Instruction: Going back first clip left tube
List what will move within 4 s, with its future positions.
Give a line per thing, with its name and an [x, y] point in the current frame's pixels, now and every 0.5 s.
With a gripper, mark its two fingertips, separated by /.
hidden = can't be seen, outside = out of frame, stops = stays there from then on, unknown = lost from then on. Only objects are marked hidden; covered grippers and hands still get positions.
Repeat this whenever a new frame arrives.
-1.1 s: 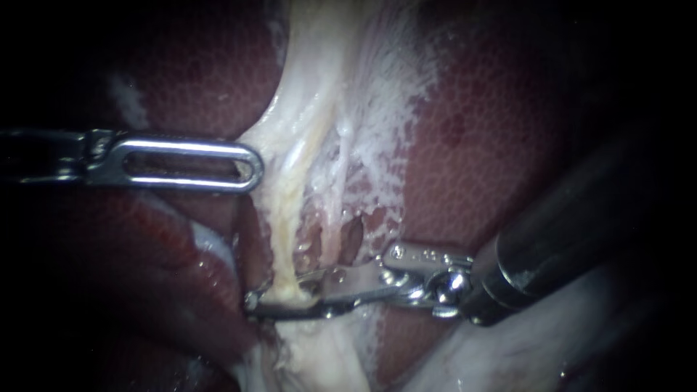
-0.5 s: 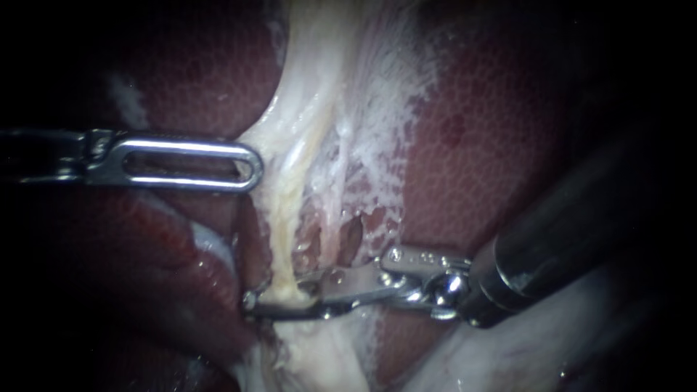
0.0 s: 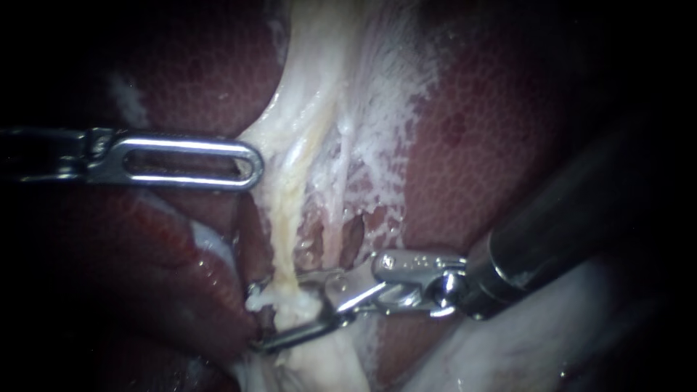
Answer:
white surgical clip: [282, 297] [284, 293] [294, 295] [298, 297] [300, 299] [301, 300] [302, 300] [306, 300] [315, 302]
pale gallbladder neck with duct: [300, 126] [301, 124] [302, 123] [303, 123] [303, 124] [304, 124] [304, 124] [308, 127] [321, 138]
left gripper: [264, 166]/[259, 171] [264, 161]/[259, 167] [264, 159]/[260, 164] [265, 159]/[260, 164] [265, 160]/[261, 165] [266, 161]/[261, 166] [266, 161]/[261, 167] [272, 166]/[268, 172] [298, 187]/[293, 194]
right gripper: [251, 287]/[255, 348] [251, 285]/[262, 353] [261, 283]/[266, 347] [294, 263]/[299, 328] [344, 231]/[352, 301] [393, 200]/[404, 274] [424, 181]/[436, 258] [433, 178]/[445, 255] [435, 175]/[446, 254]

